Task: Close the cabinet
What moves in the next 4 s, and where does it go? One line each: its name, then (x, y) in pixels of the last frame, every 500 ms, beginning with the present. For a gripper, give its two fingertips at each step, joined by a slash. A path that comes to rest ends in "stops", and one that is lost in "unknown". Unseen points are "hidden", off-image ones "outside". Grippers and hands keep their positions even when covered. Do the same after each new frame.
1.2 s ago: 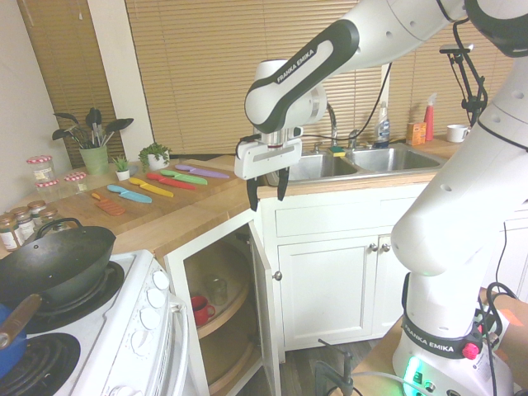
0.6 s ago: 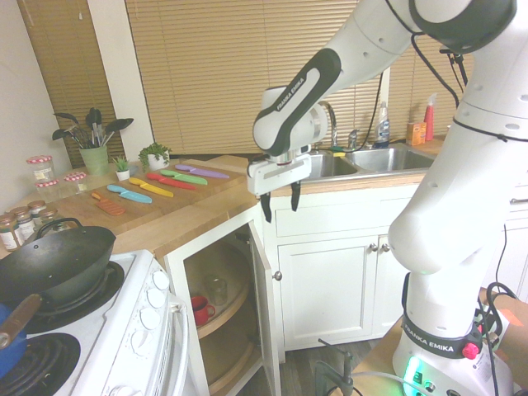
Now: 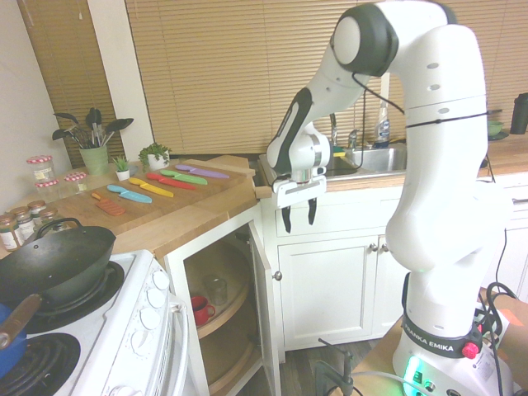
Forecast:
white cabinet door with knob: (266, 314) (266, 314) (266, 314) (266, 314) (266, 314) (266, 315) (266, 315) (256, 317) (242, 316)
robot gripper: (289, 233)/(311, 224) (278, 247)/(300, 239) (271, 253)/(293, 245) (272, 253)/(290, 246) (273, 254)/(285, 249) (272, 257)/(280, 253) (270, 259)/(274, 257) (258, 261)/(261, 259) (232, 255)/(236, 253)

